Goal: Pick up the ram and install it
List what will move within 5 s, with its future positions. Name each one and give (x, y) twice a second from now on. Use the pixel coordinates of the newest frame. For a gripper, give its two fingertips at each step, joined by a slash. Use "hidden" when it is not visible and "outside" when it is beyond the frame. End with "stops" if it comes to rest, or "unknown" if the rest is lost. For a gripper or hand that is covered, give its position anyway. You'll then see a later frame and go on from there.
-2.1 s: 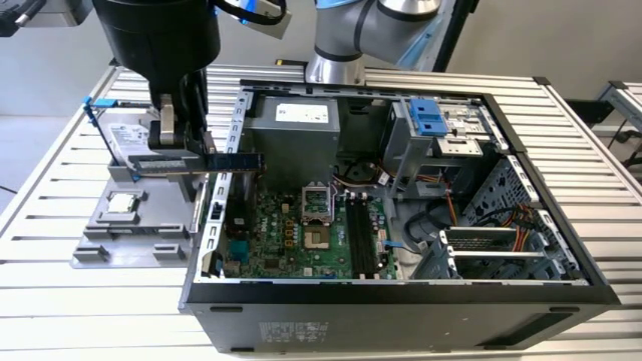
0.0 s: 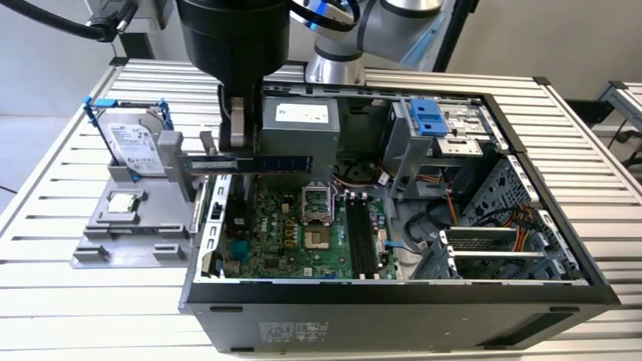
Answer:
blue RAM stick: (248, 164) (251, 165) (254, 165) (267, 165) (281, 164) (296, 164) (310, 164) (325, 165) (341, 165) (357, 165) (373, 165)
black robot gripper: (245, 160)/(246, 156) (248, 161)/(249, 157) (251, 161)/(252, 157) (266, 161)/(266, 157) (283, 160)/(283, 156) (301, 160)/(301, 156) (319, 160)/(318, 156) (337, 161)/(335, 157) (354, 161)/(352, 157) (371, 162)/(369, 158) (388, 162)/(386, 158)

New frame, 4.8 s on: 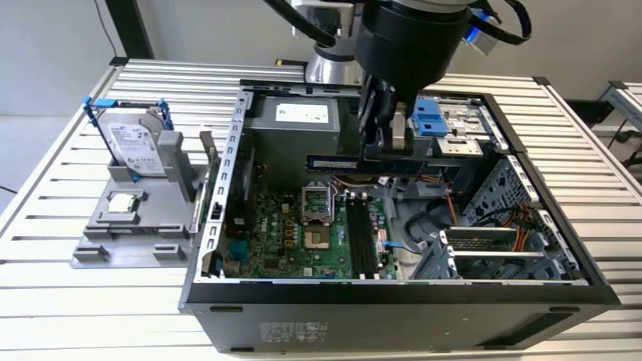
blue RAM stick: (366, 165) (383, 165) (392, 163) (396, 159) (396, 154) (395, 148) stops
black robot gripper: (381, 162)/(379, 158) (398, 162)/(396, 158) (407, 160)/(406, 156) (411, 156)/(409, 152) (410, 150)/(408, 146) (409, 144)/(407, 140) stops

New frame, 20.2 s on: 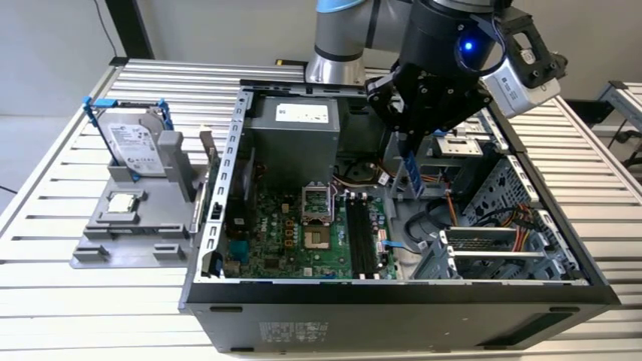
blue RAM stick: (407, 160) (406, 165) (404, 170) (402, 174) (401, 177) (400, 179) (399, 182) (397, 184) (396, 186) (394, 190) (392, 194)
black robot gripper: (404, 156)/(409, 155) (402, 161)/(407, 160) (401, 166)/(406, 165) (399, 170)/(404, 169) (398, 173)/(403, 172) (397, 175)/(402, 174) (396, 178)/(401, 177) (394, 180)/(399, 179) (393, 182)/(398, 181) (391, 186)/(396, 185) (389, 190)/(394, 189)

